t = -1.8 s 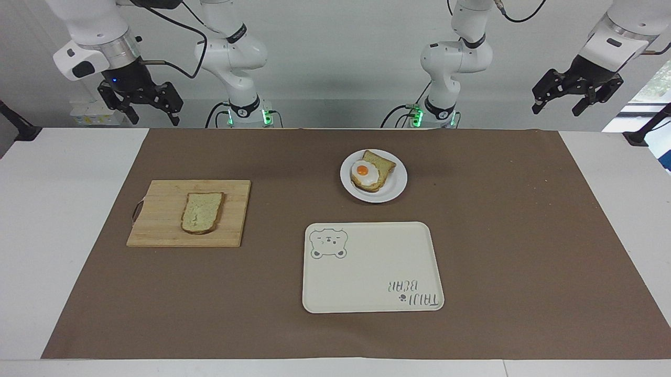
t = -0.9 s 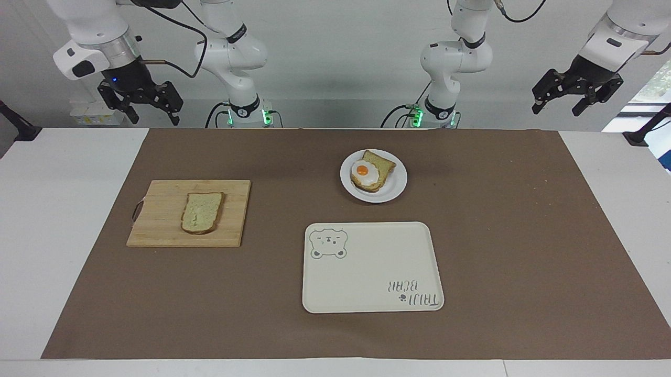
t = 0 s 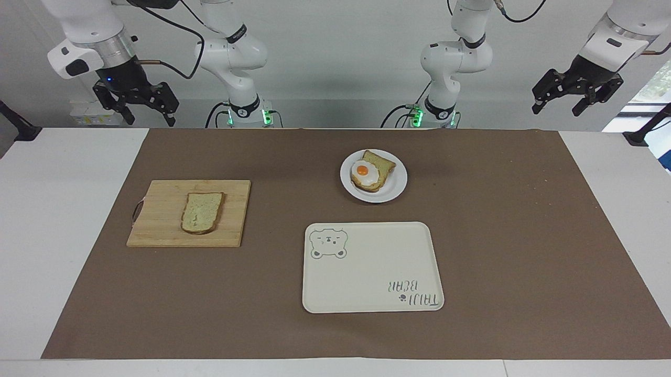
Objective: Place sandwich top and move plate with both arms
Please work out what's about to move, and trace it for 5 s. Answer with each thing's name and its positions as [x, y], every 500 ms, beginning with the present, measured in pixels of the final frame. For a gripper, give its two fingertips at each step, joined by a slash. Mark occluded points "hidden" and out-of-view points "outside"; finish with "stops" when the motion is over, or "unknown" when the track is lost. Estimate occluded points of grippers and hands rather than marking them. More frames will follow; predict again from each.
robot's right gripper: [132, 122]/[170, 124] [131, 122]/[169, 124] [131, 122]/[169, 124] [131, 122]/[169, 124] [132, 122]/[170, 124] [134, 122]/[172, 124] [134, 123]/[172, 124] [134, 123]/[172, 124] [135, 122]/[172, 124] [136, 127]/[173, 129] [148, 159]/[183, 161]

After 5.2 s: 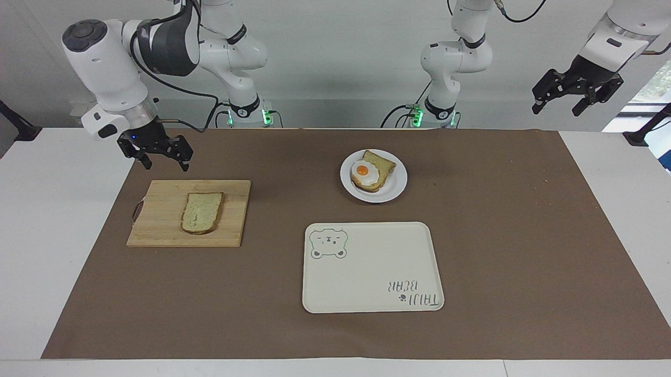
robot's right gripper: [151, 169]/[186, 171] [161, 188]/[194, 189] [170, 199]/[203, 199] [178, 204]/[211, 204] [185, 212]/[216, 211] [167, 217]/[196, 215] [166, 221]/[193, 219] [171, 222]/[194, 219] [182, 223]/[189, 222] [183, 222]/[186, 221] [181, 214]/[184, 213]

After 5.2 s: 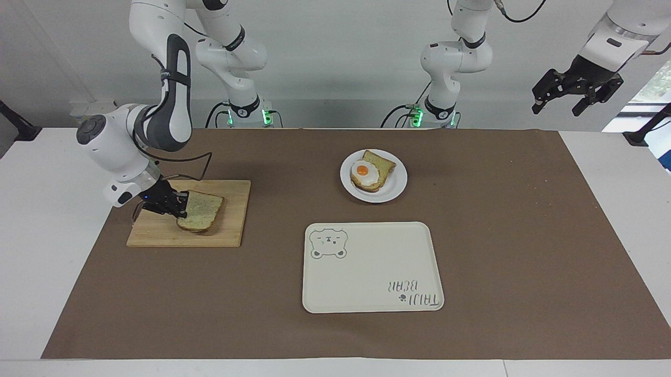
plain bread slice: [199, 210] [203, 195] [238, 179] [260, 171] [306, 164] [355, 158] [368, 159] [376, 163] [378, 166] [376, 169] [374, 170]
robot's right gripper: [179, 207]/[182, 207] [192, 198]/[195, 197] [226, 186]/[229, 185] [261, 177]/[264, 175] [303, 169]/[307, 168] [343, 166]/[346, 164] [357, 167]/[360, 165] [365, 170]/[368, 169] [363, 175]/[366, 173] [359, 177]/[368, 174] [342, 186]/[366, 176]

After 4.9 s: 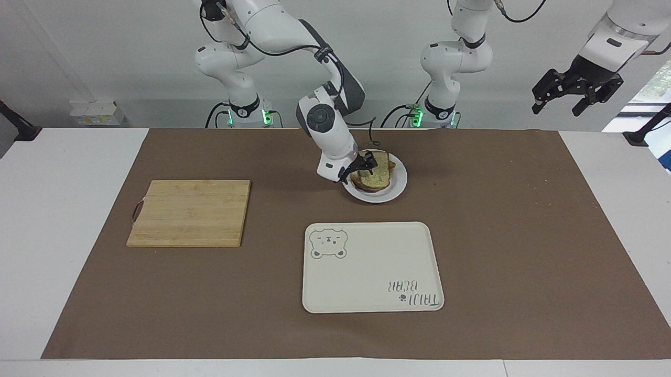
robot's left gripper: [536, 111]/[574, 113] [536, 111]/[574, 113] [536, 111]/[574, 113] [519, 110]/[556, 114] [458, 136]/[489, 148] [412, 158]/[438, 172] [403, 168]/[425, 183] [393, 177]/[414, 190] [397, 182]/[403, 185] [397, 180]/[401, 182] [402, 176]/[404, 177]
robot's right gripper: [343, 185]/[368, 175] [314, 191]/[342, 182] [273, 181]/[304, 174] [232, 154]/[266, 151] [198, 139]/[234, 139] [151, 112]/[190, 115] [150, 113]/[189, 114] [139, 113]/[178, 116] [141, 114]/[180, 117] [137, 115]/[176, 116] [131, 116]/[170, 116]

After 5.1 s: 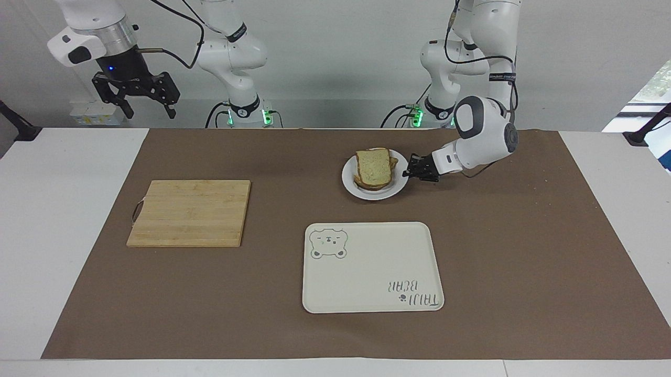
plain bread slice: [374, 168] [373, 170] [376, 201] [372, 228] [364, 244] [363, 252] stops
round white plate: [375, 174] [375, 176] [379, 208] [377, 236] [368, 251] [365, 259] stops
toast with fried egg: [374, 170] [375, 171] [378, 204] [374, 231] [366, 247] [362, 255] stops
robot's left gripper: [403, 177]/[404, 178] [408, 186]/[409, 187] [412, 205]/[413, 206] [410, 230]/[411, 231] [395, 253]/[396, 253] [403, 250]/[417, 257] [434, 243]/[461, 254] [490, 208]/[527, 219] [552, 151]/[591, 161] [548, 114]/[586, 121] [533, 112]/[573, 117]

